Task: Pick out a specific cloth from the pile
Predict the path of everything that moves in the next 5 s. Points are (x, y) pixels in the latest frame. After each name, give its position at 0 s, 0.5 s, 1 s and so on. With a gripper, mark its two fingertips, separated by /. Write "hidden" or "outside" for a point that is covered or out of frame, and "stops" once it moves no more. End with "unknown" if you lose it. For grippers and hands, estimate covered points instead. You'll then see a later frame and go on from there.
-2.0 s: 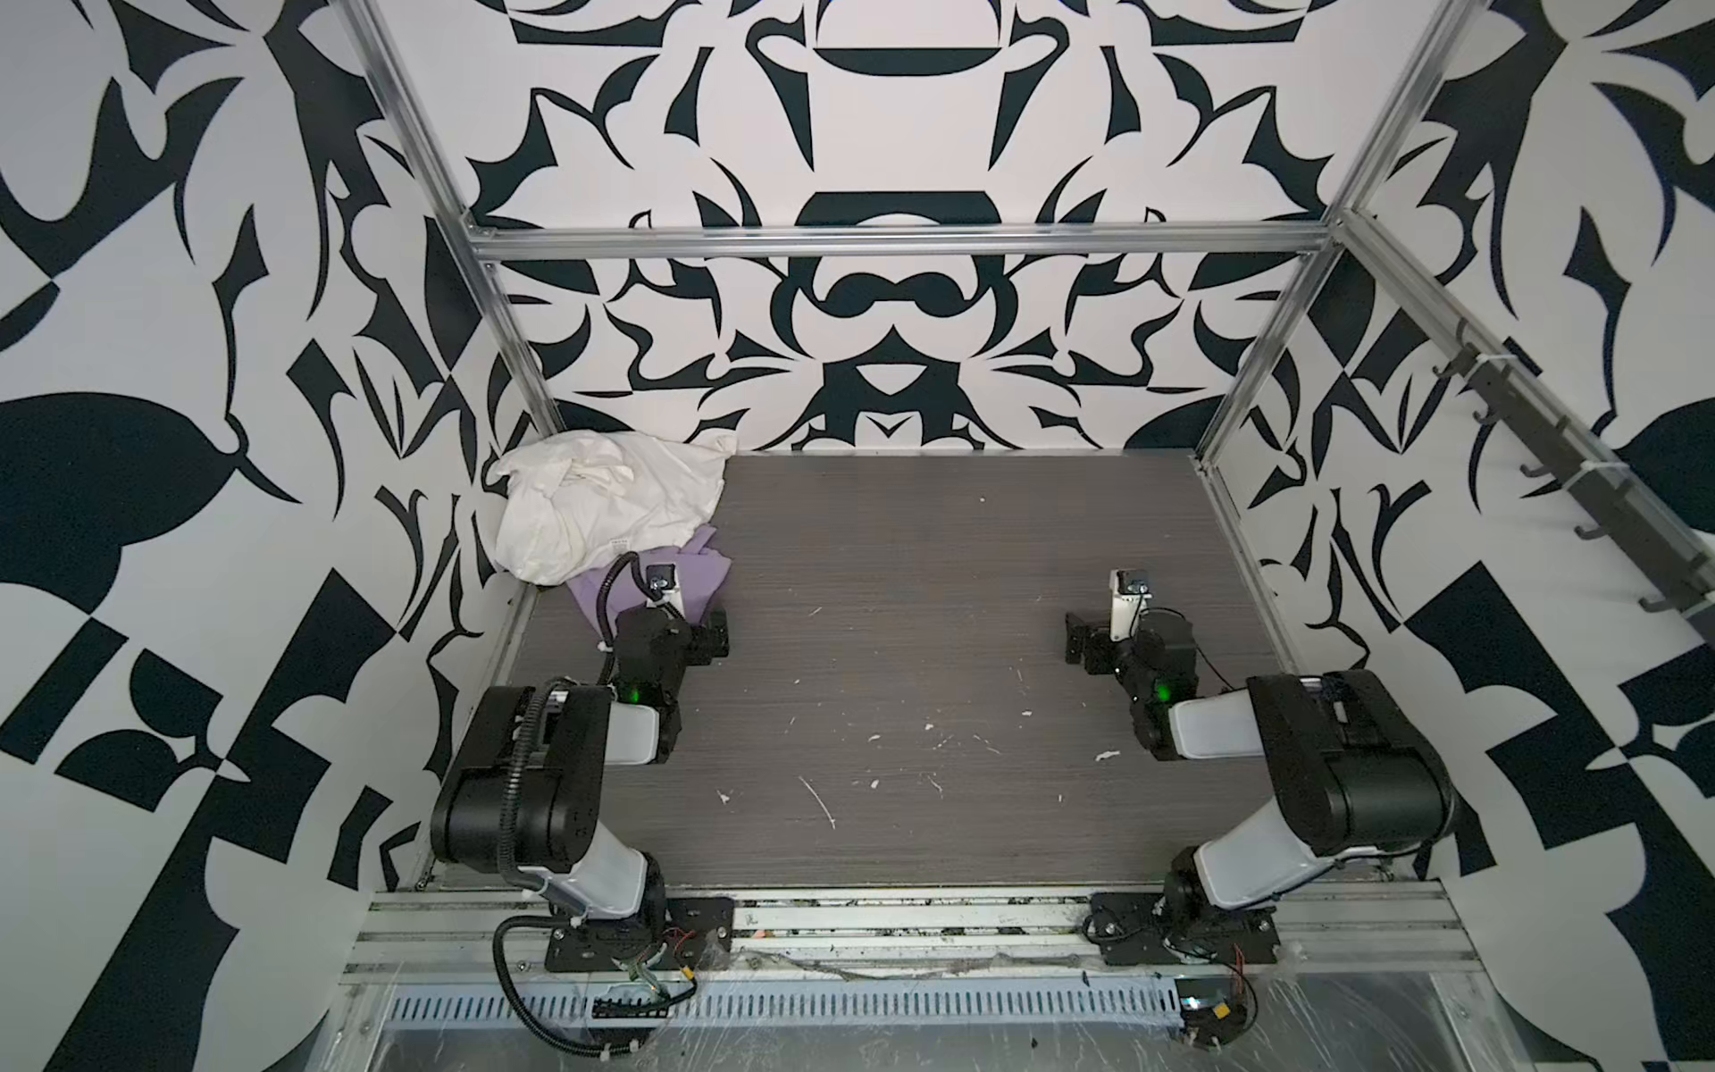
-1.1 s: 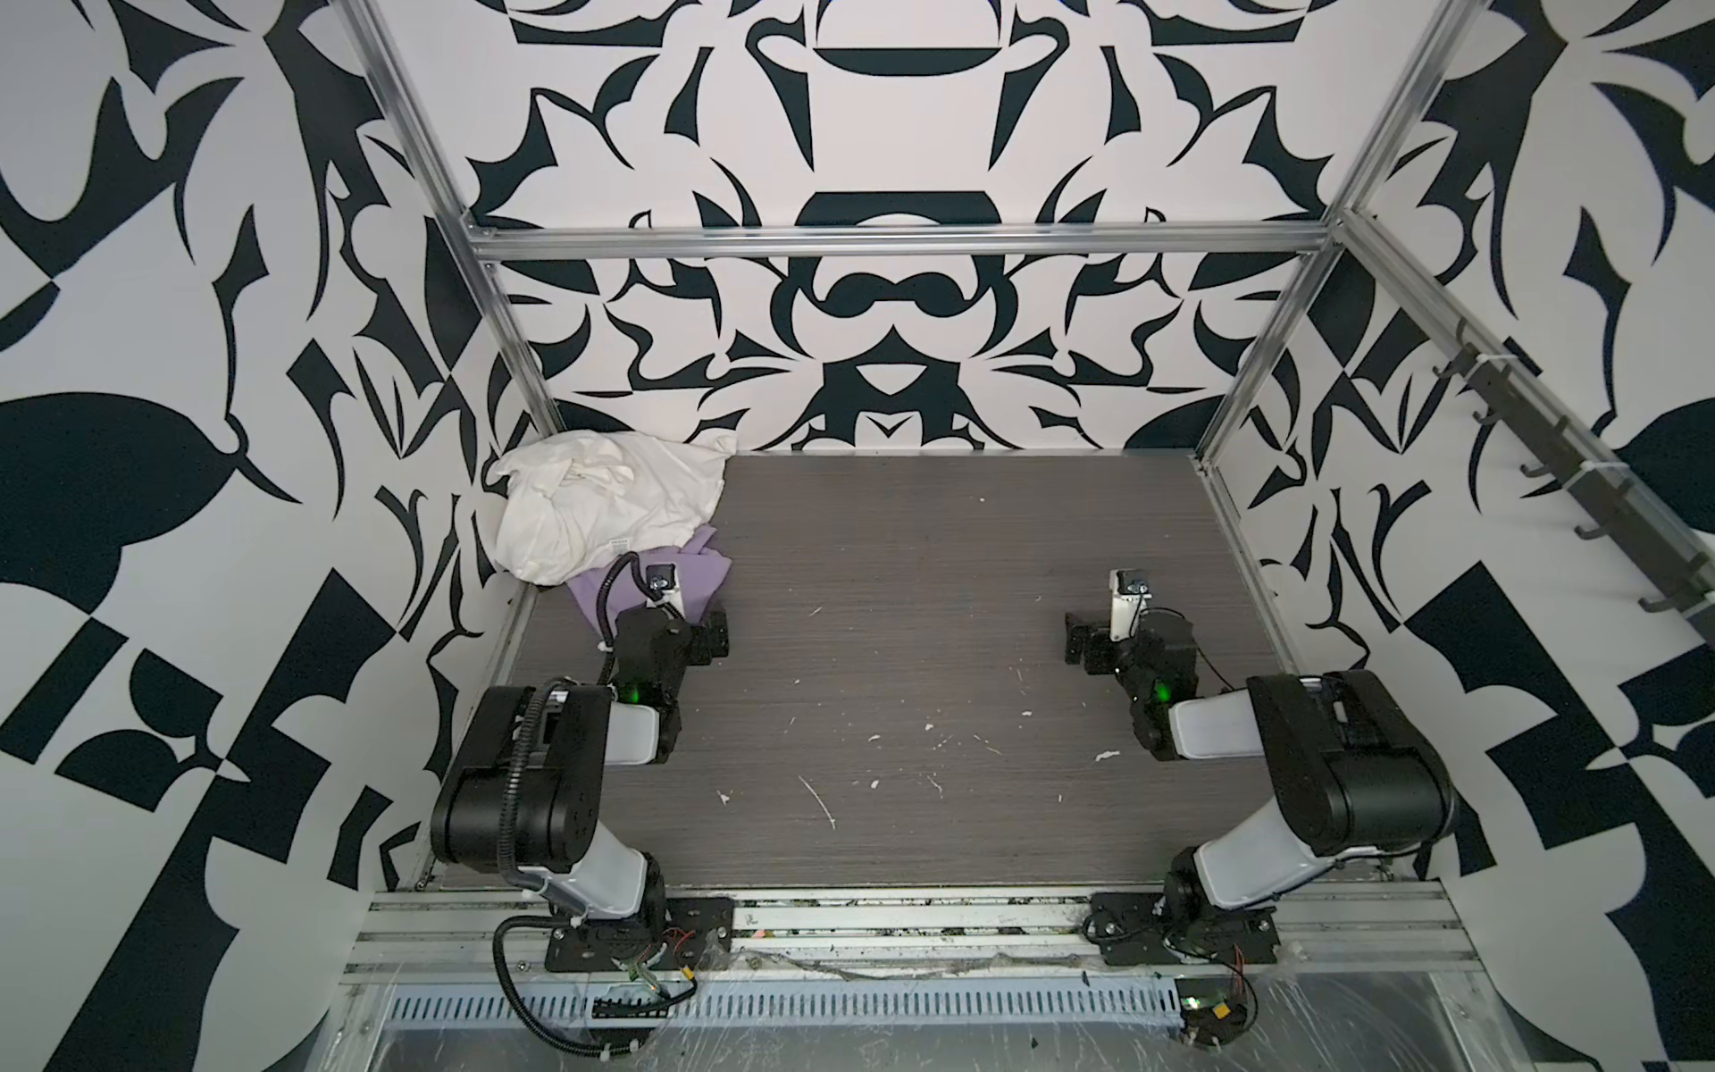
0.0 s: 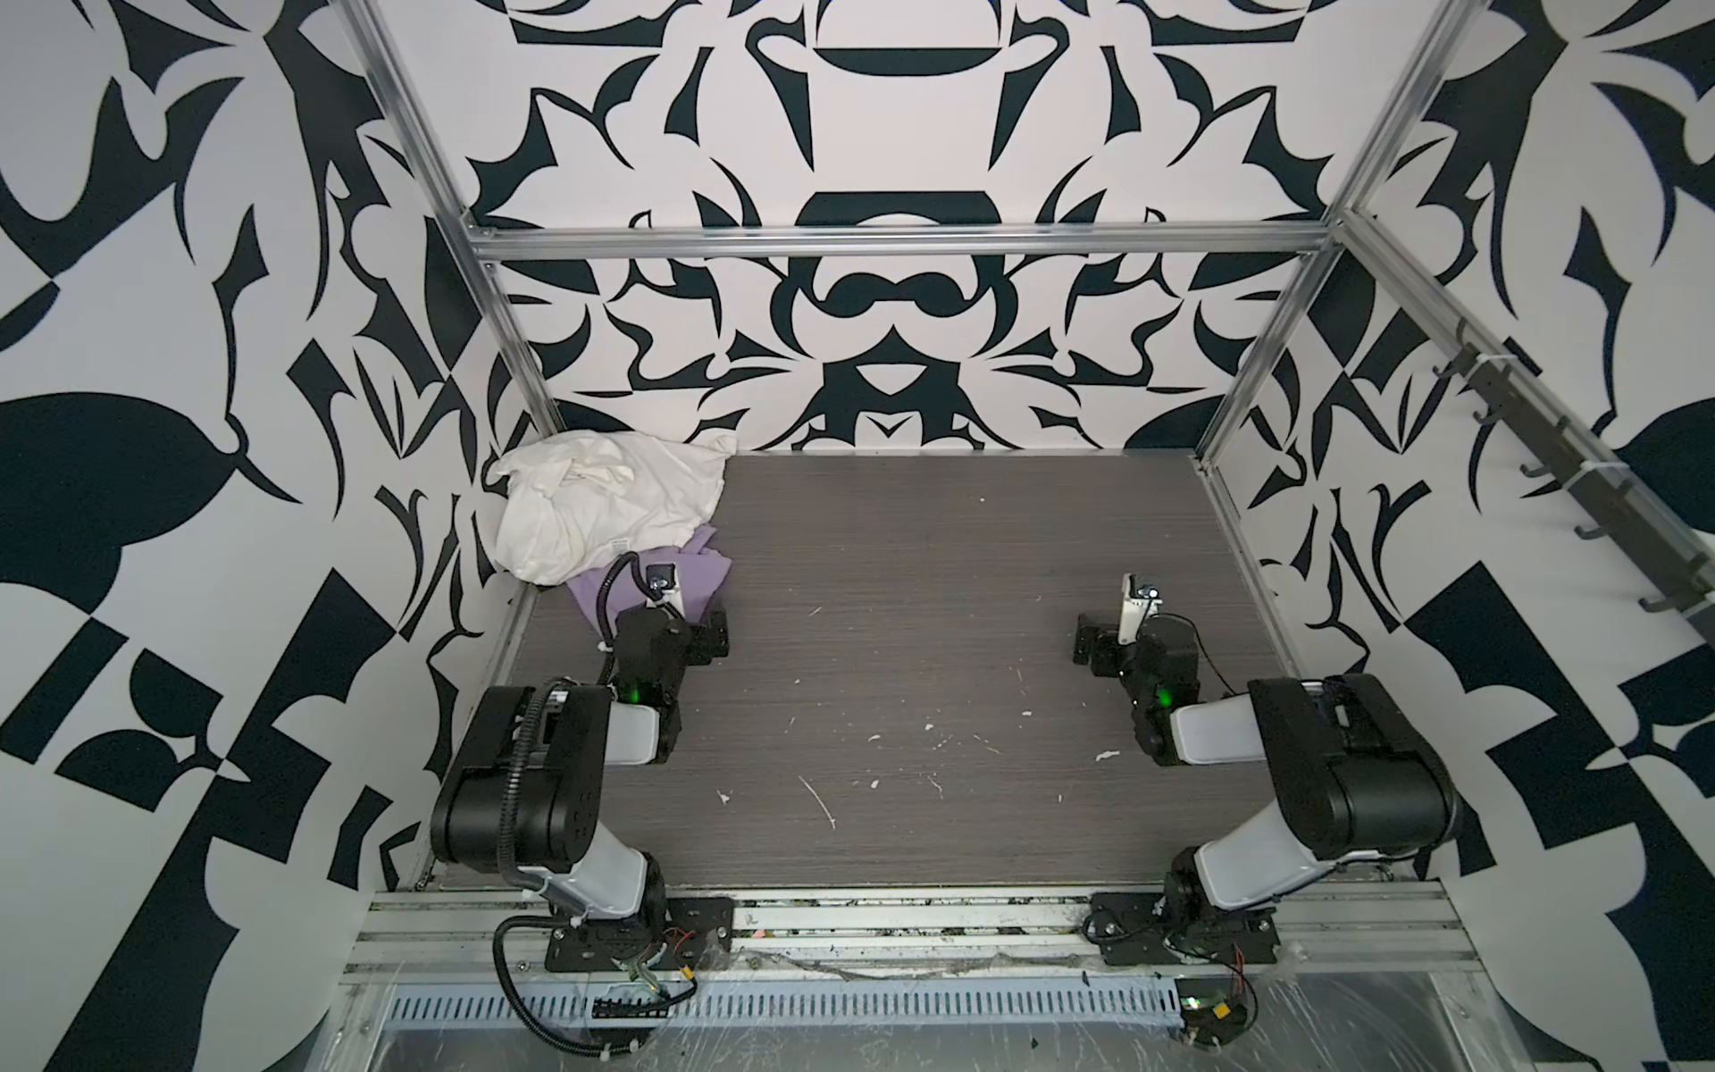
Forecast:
purple cloth: (651, 584) (651, 584) (651, 584) (651, 584) (651, 584) (651, 584) (652, 584) (661, 583) (679, 581) (706, 576) (716, 576)
robot's left gripper: (650, 604)/(716, 601) (601, 583)/(672, 563) (601, 597)/(665, 564) (623, 621)/(673, 587) (635, 635)/(675, 603) (642, 642)/(672, 615) (648, 643)/(669, 624) (668, 636)/(672, 632) (705, 613)/(707, 611) (740, 596)/(742, 594) (749, 595)/(751, 593)
robot's right gripper: (1082, 619)/(1147, 621) (1110, 576)/(1172, 586) (1063, 591)/(1117, 602) (911, 643)/(951, 612) (849, 694)/(871, 646) (829, 711)/(847, 658) (825, 719)/(842, 665) (825, 718)/(842, 664) (825, 708)/(844, 656) (821, 697)/(847, 649) (816, 664)/(846, 633)

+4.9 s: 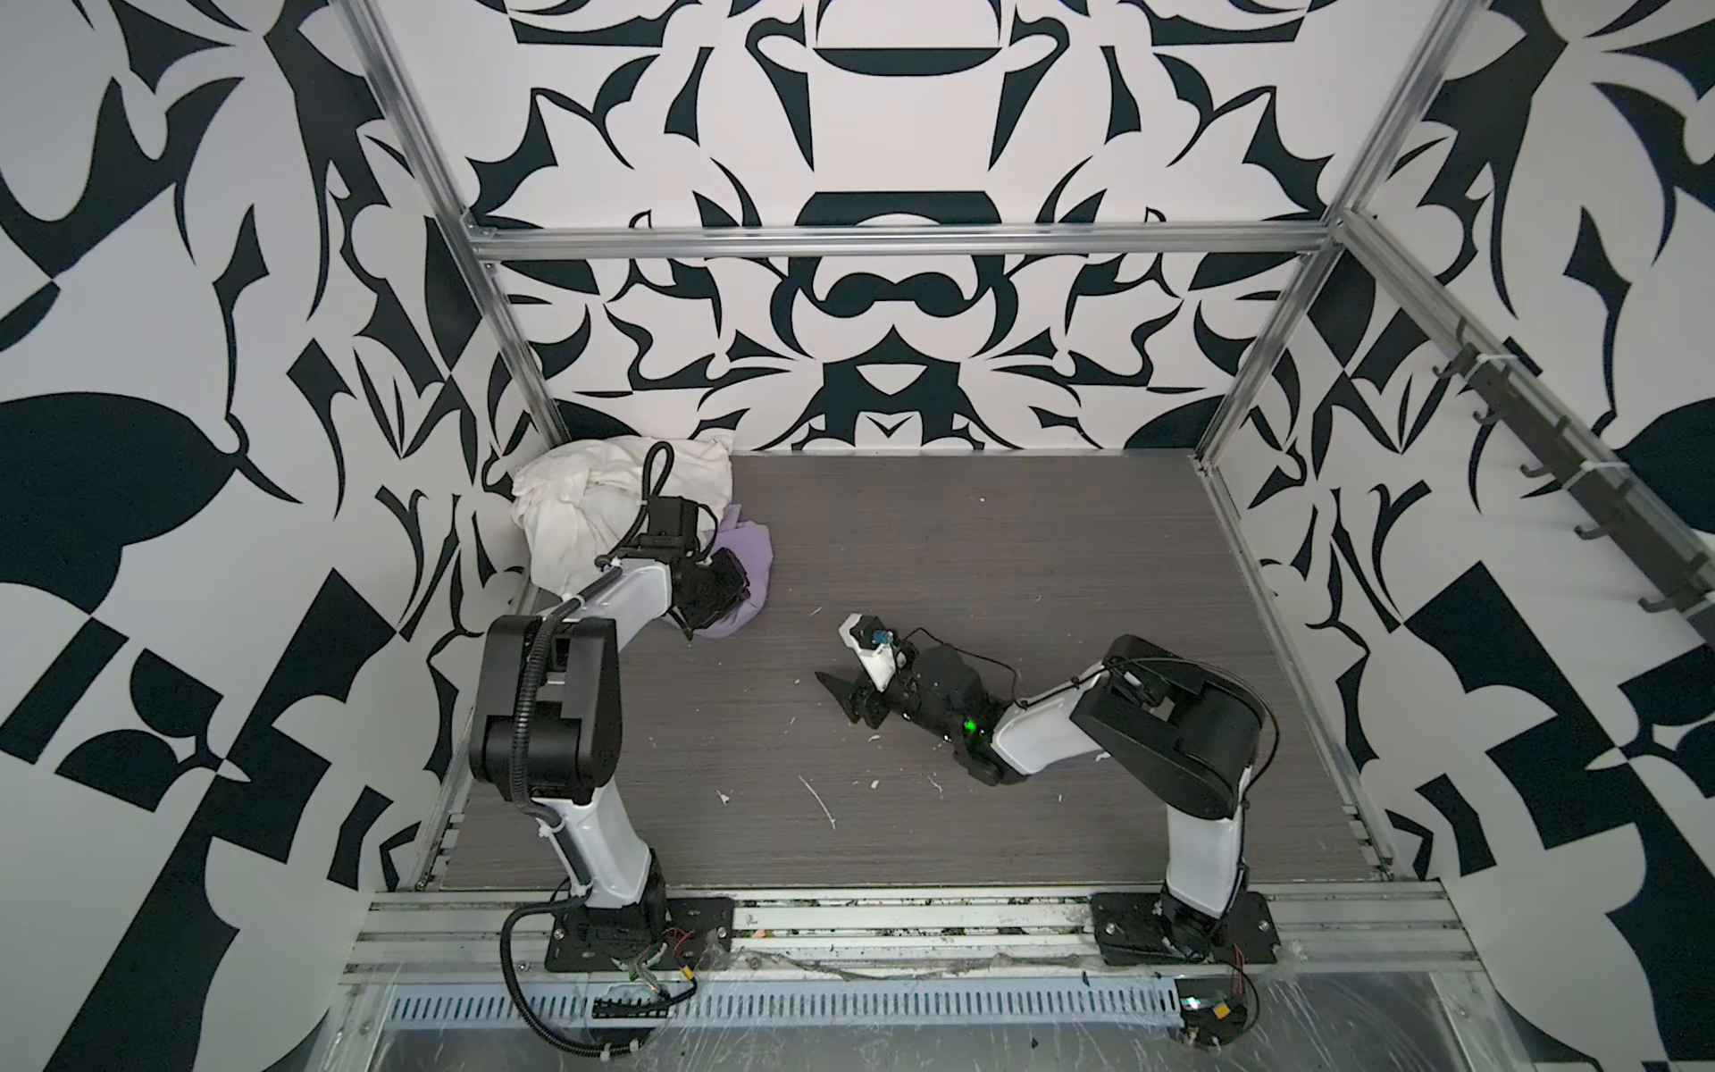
purple cloth: (715, 576) (721, 576) (725, 576) (732, 579) (740, 582) (742, 582) (742, 582) (744, 582) (741, 580) (740, 579) (754, 569)
white cloth: (614, 507) (616, 509) (616, 511) (620, 514) (625, 517) (630, 517) (632, 517) (636, 517) (641, 519) (643, 523) (659, 541)
robot's left gripper: (747, 596)/(749, 594) (754, 590)/(756, 588) (756, 587)/(758, 585) (767, 587)/(769, 585) (776, 588)/(779, 586) (778, 582)/(780, 580) (777, 580)/(779, 578) (773, 571)/(775, 569) (770, 556)/(772, 554) (767, 551)/(769, 550) (764, 529)/(766, 527)
robot's right gripper: (819, 673)/(850, 637) (796, 611)/(826, 600) (796, 569)/(817, 585) (779, 563)/(795, 586) (774, 565)/(788, 589) (777, 578)/(780, 583) (777, 573)/(777, 574) (779, 558)/(779, 559) (776, 546)/(777, 547) (772, 536)/(772, 537) (770, 507)/(771, 508)

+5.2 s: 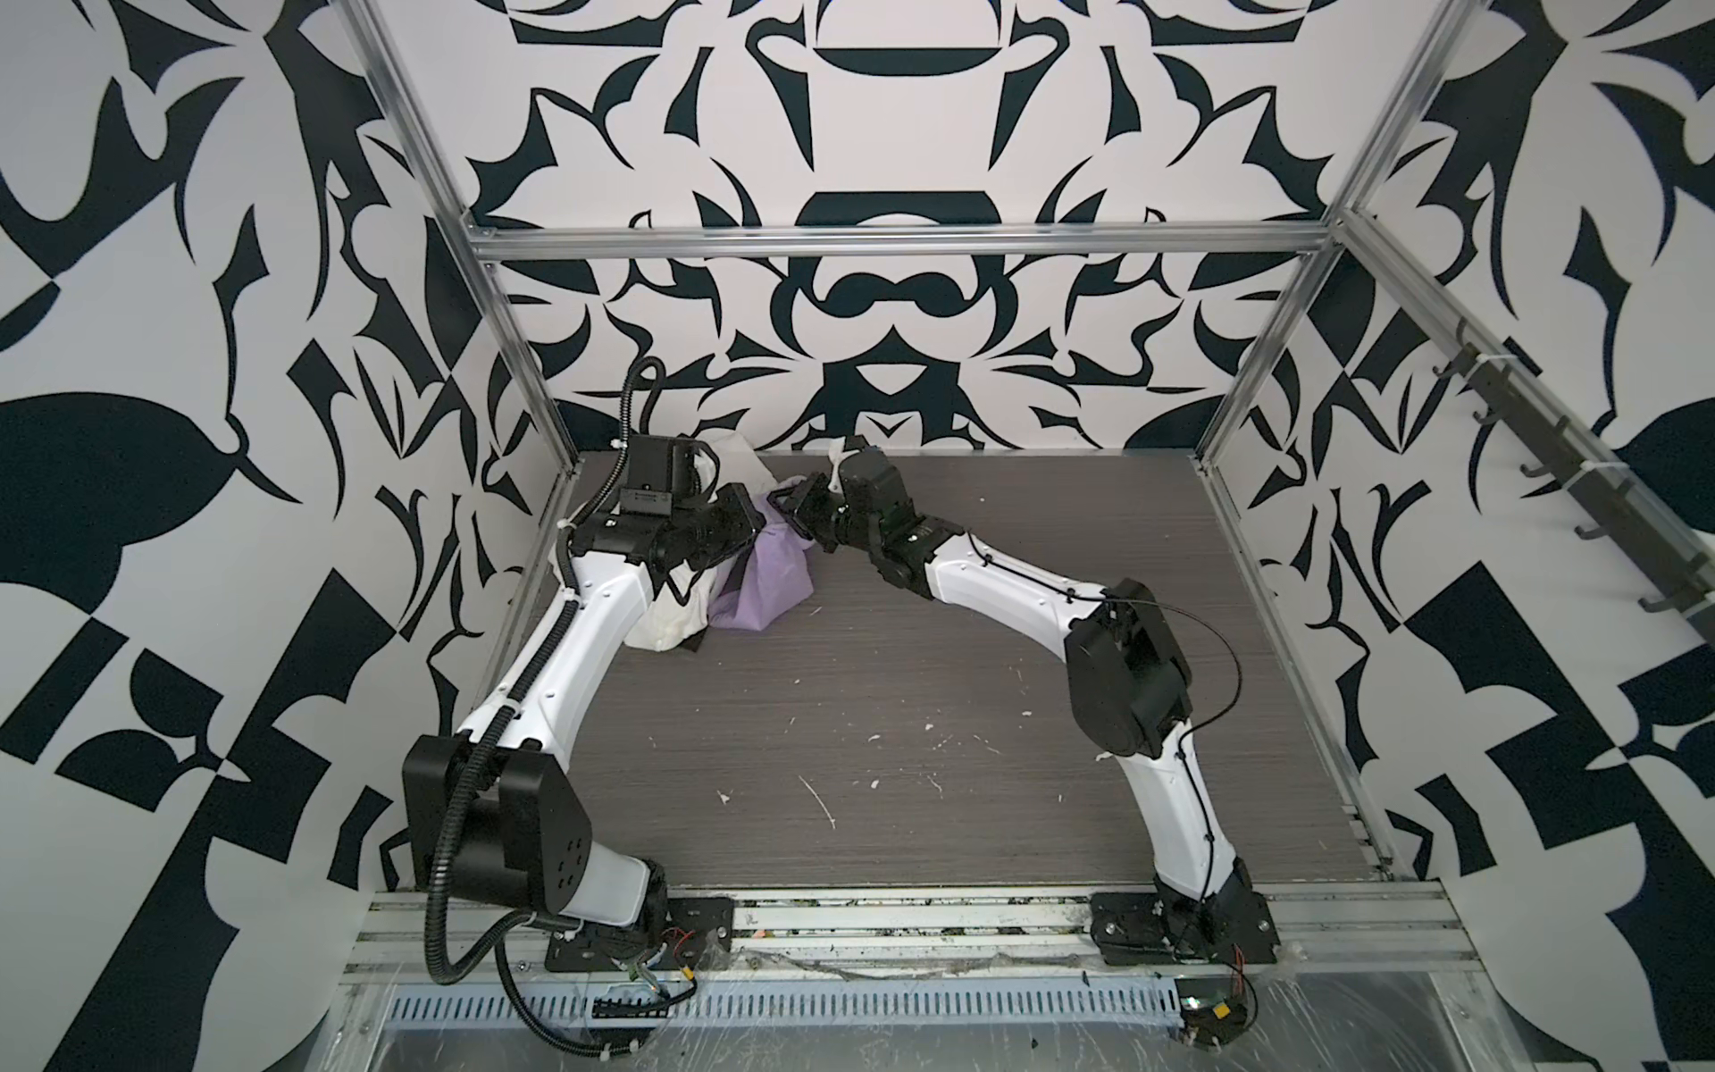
purple cloth: (758, 565) (761, 555) (764, 549) (769, 544) (774, 536) (782, 520) (788, 510) (793, 501) (796, 498) (810, 495) (834, 491)
white cloth: (665, 547) (670, 549) (672, 550) (675, 552) (678, 552) (683, 555) (687, 556) (691, 557) (693, 560) (705, 574) (725, 584)
black cloth: (694, 622) (707, 622) (711, 620) (718, 616) (726, 611) (740, 606) (749, 600) (759, 595) (763, 597) (776, 609) (795, 627)
robot's left gripper: (763, 522)/(765, 520) (759, 515)/(762, 514) (759, 505)/(761, 503) (758, 497)/(760, 496) (761, 484)/(763, 482) (769, 464)/(771, 463) (781, 456)/(783, 455) (784, 437)/(787, 436) (788, 425)/(791, 424) (797, 408)/(800, 407) (816, 390)/(819, 389)
robot's right gripper: (768, 497)/(768, 498) (763, 480)/(764, 480) (759, 465)/(760, 465) (758, 456)/(759, 457) (757, 439)/(758, 440) (755, 418)/(755, 419) (758, 413)/(758, 414) (758, 390)/(758, 391) (762, 380)/(763, 380) (771, 360)/(772, 361) (789, 335)/(789, 336)

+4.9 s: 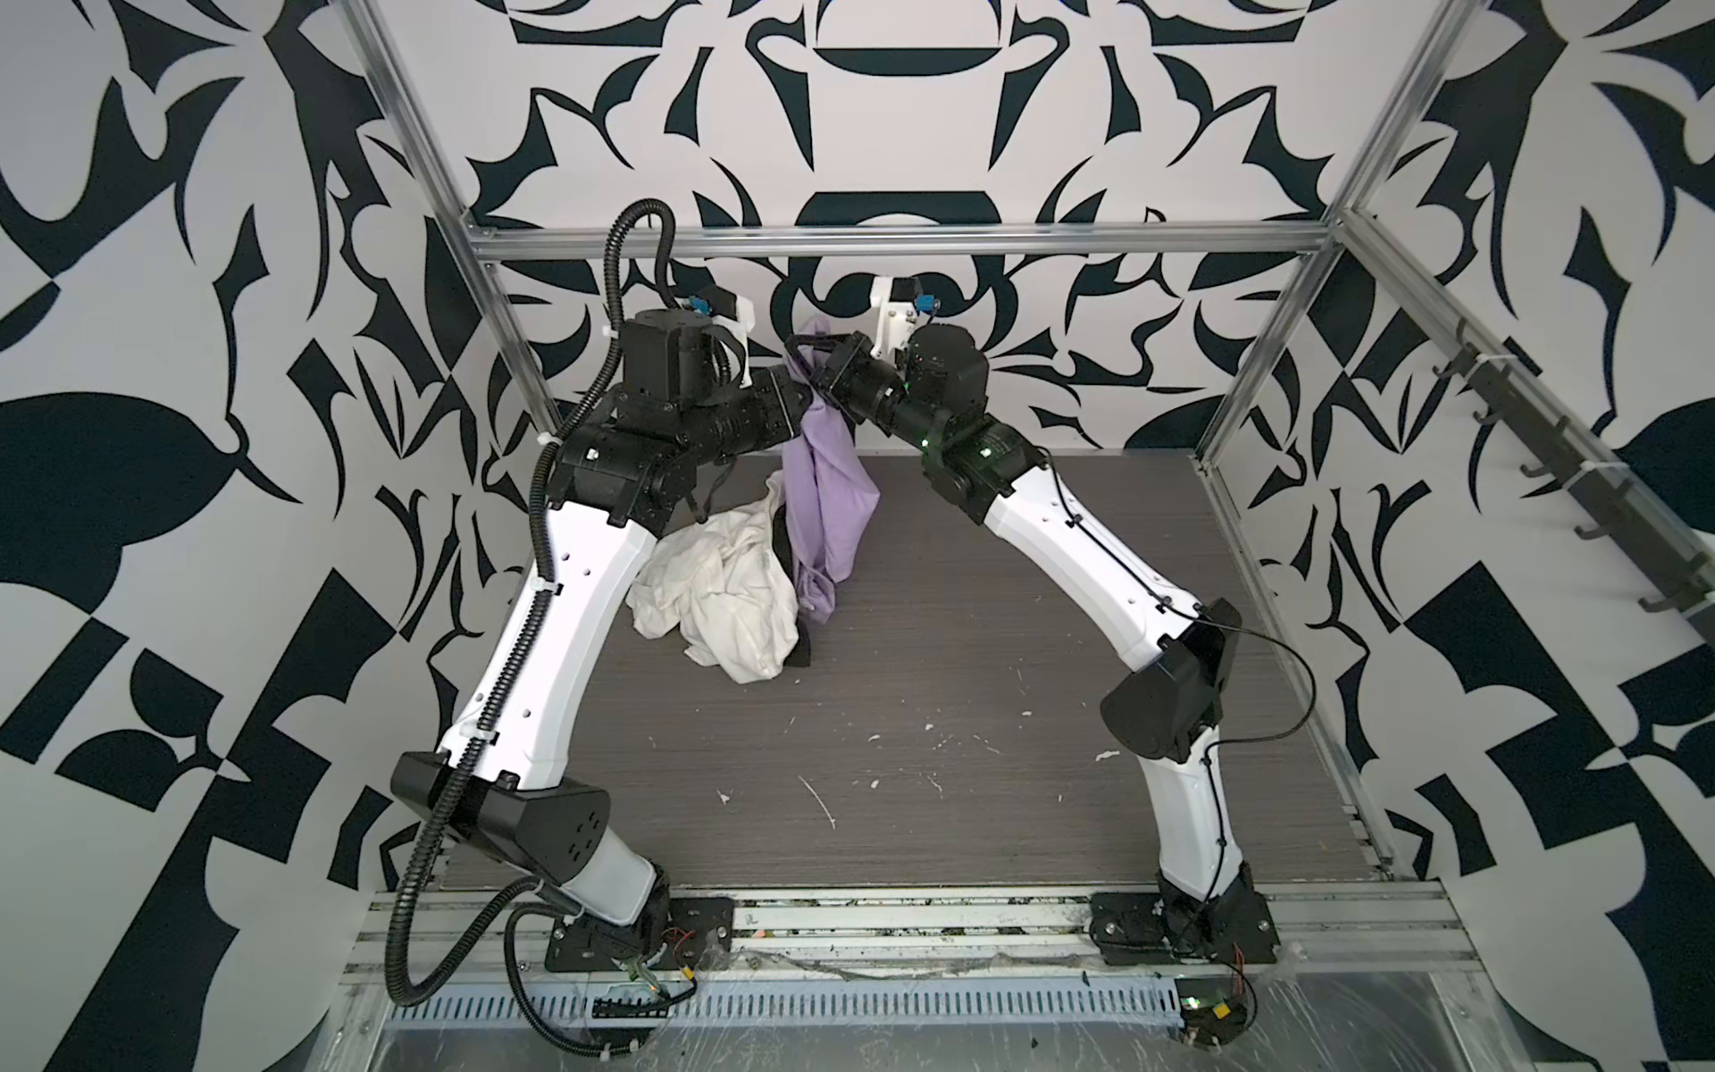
purple cloth: (825, 490) (860, 494) (871, 498) (885, 513) (904, 527) (919, 535) (933, 547) (939, 556) (945, 549) (959, 551) (980, 557)
white cloth: (718, 584) (744, 581) (749, 579) stops
black cloth: (790, 622) (807, 641) (809, 641) (810, 640) (815, 635) (817, 632) (832, 615) stops
robot's left gripper: (810, 395)/(813, 395) (838, 386)/(841, 385) (865, 393)/(868, 392) (885, 391)/(888, 391) (910, 396)/(913, 395) (928, 406)/(931, 405) (958, 407)/(960, 406) (970, 412)/(972, 412) (969, 412)/(974, 411) (943, 386)/(979, 390) (902, 387)/(949, 396)
robot's right gripper: (783, 343)/(784, 344) (811, 331)/(812, 332) (846, 342)/(846, 342) (899, 353)/(914, 367) (963, 421)/(992, 405) (961, 471)/(997, 408) (922, 467)/(958, 393) (923, 450)/(947, 406) (939, 422)/(943, 415) (947, 430)/(952, 424) (973, 426)/(978, 420)

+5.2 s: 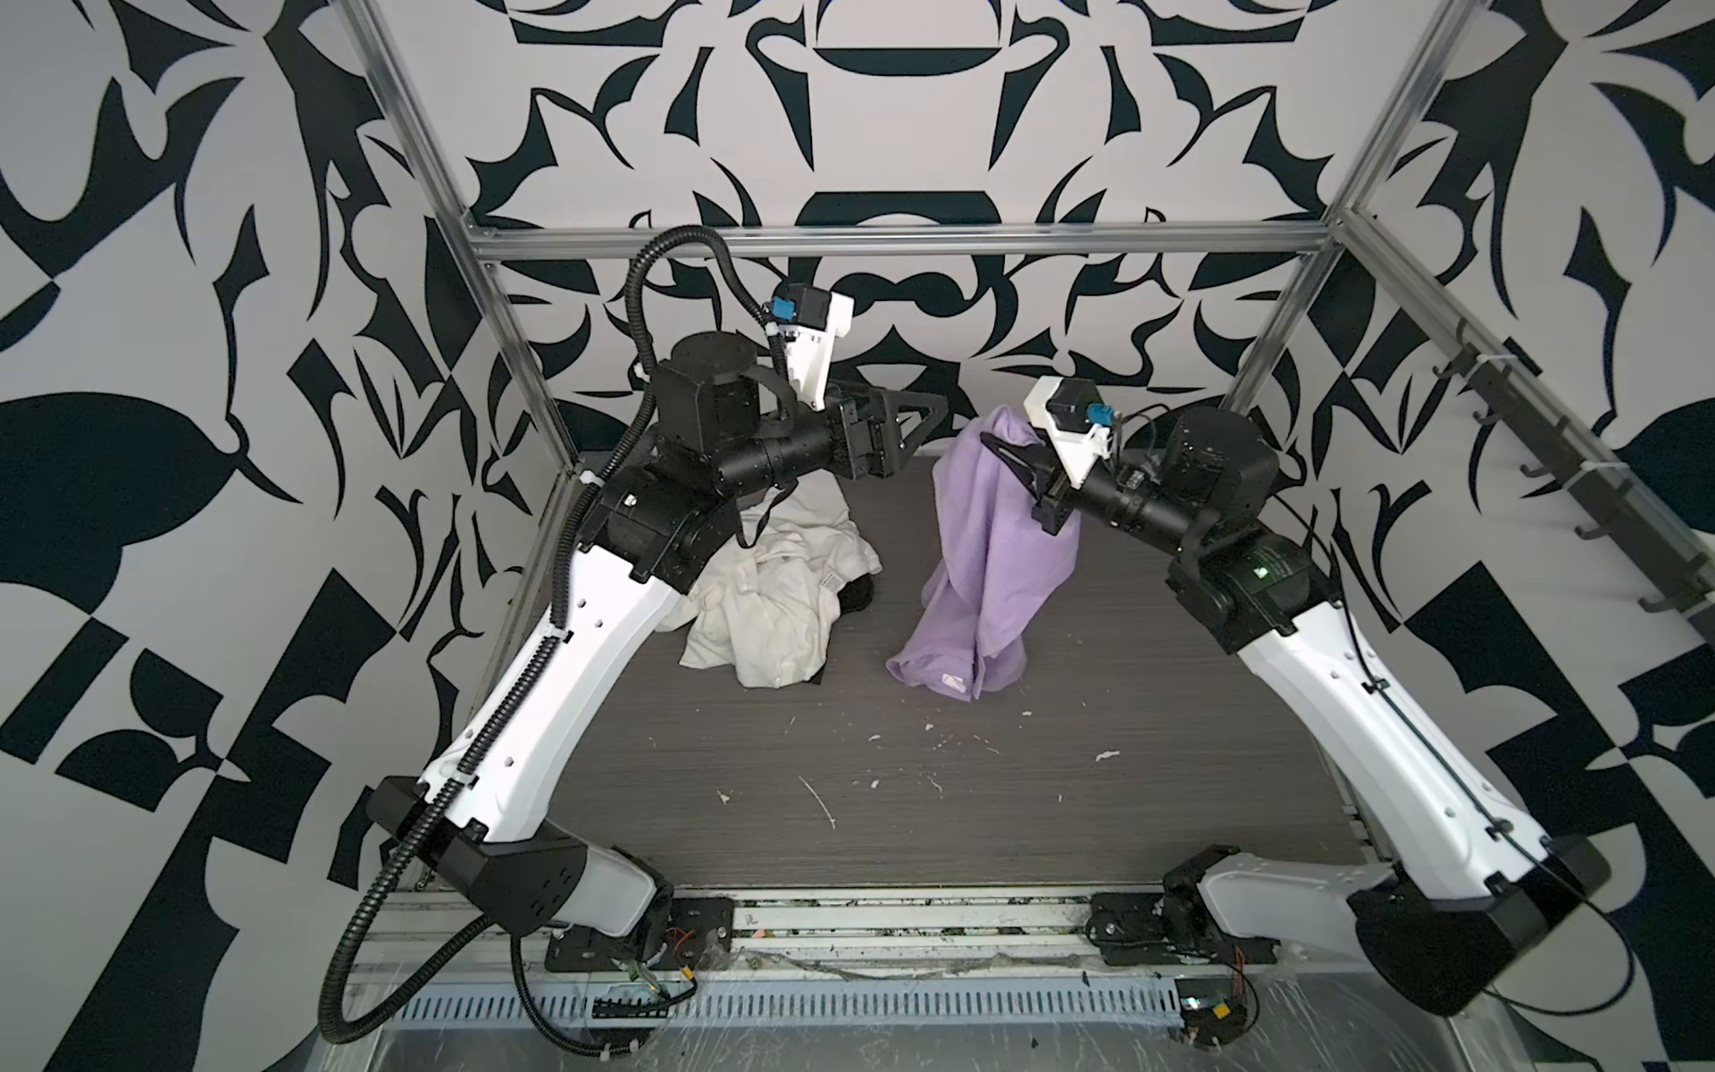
purple cloth: (989, 560) (978, 591) (986, 587) (1000, 606) (1014, 626) (1009, 643) (991, 664) (968, 682) (955, 693) stops
robot's left gripper: (886, 394)/(943, 405) (865, 399)/(928, 413) (866, 400)/(929, 413) (871, 404)/(934, 415) (881, 411)/(942, 418) (881, 411)/(942, 418) (880, 410)/(942, 417) (879, 410)/(941, 418) (872, 417)/(934, 425) stops
robot's right gripper: (981, 436)/(986, 429) (981, 457)/(984, 450) (992, 458)/(996, 453) (1010, 486)/(1013, 481) (1030, 509)/(1034, 504) (997, 546)/(1001, 540) (981, 570)/(985, 565) (915, 625)/(918, 620) (880, 630)/(883, 626) (890, 627)/(893, 624) (923, 619)/(929, 614)

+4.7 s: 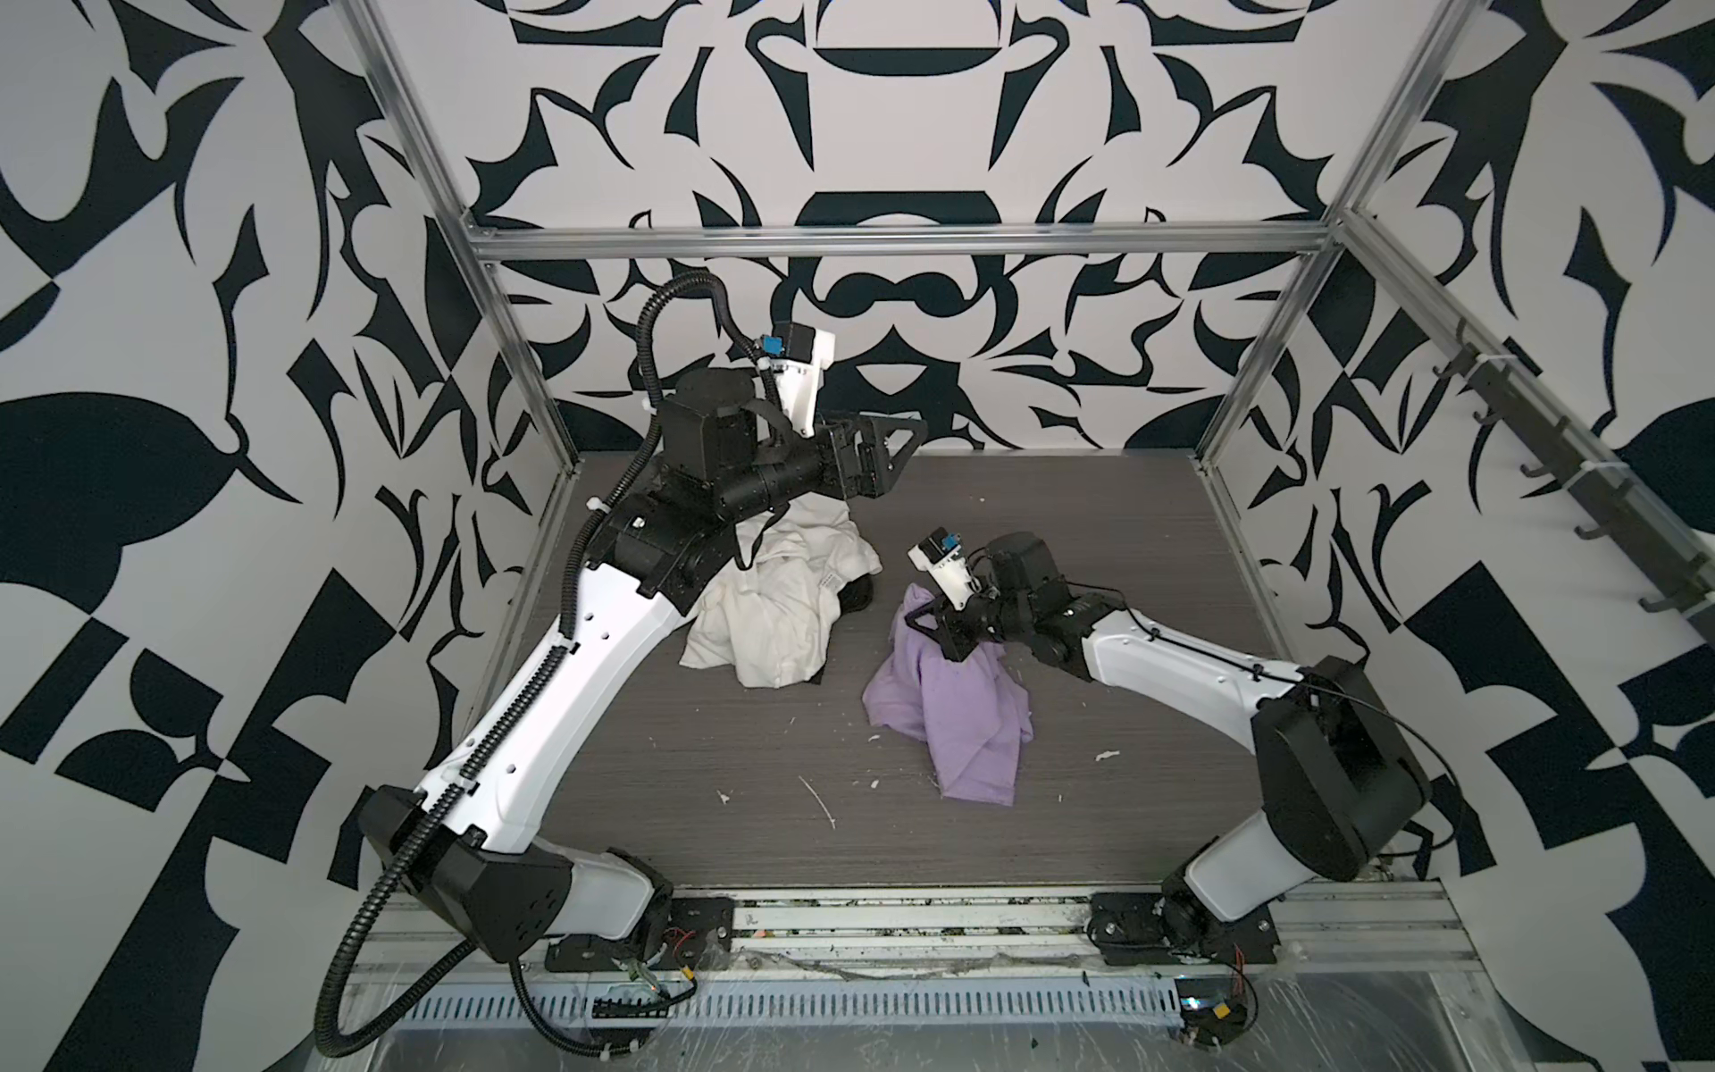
white cloth: (761, 576) (761, 576) (761, 576) (761, 576) (761, 576) (761, 576) (760, 573) (755, 556) (740, 538) stops
black cloth: (836, 611) (836, 611) (836, 611) (836, 611) (836, 611) (836, 611) (836, 608) (831, 594) (808, 578) stops
robot's left gripper: (861, 419)/(923, 428) (861, 421)/(923, 429) (861, 425)/(923, 432) (855, 452)/(916, 459) (831, 492)/(893, 497) (797, 594)/(856, 577) (782, 639)/(834, 607) (774, 605)/(820, 570) (734, 580)/(778, 542) (704, 578)/(755, 546) (644, 613)/(712, 601)
robot's right gripper: (909, 619)/(912, 616) (920, 632)/(930, 624) (912, 641)/(944, 623) (925, 605)/(965, 579) (936, 635)/(972, 613) (942, 637)/(980, 616) (952, 606)/(996, 583) (984, 601)/(1032, 582) (1024, 589)/(1077, 579) (1051, 604)/(1107, 596) (1077, 626)/(1136, 622)

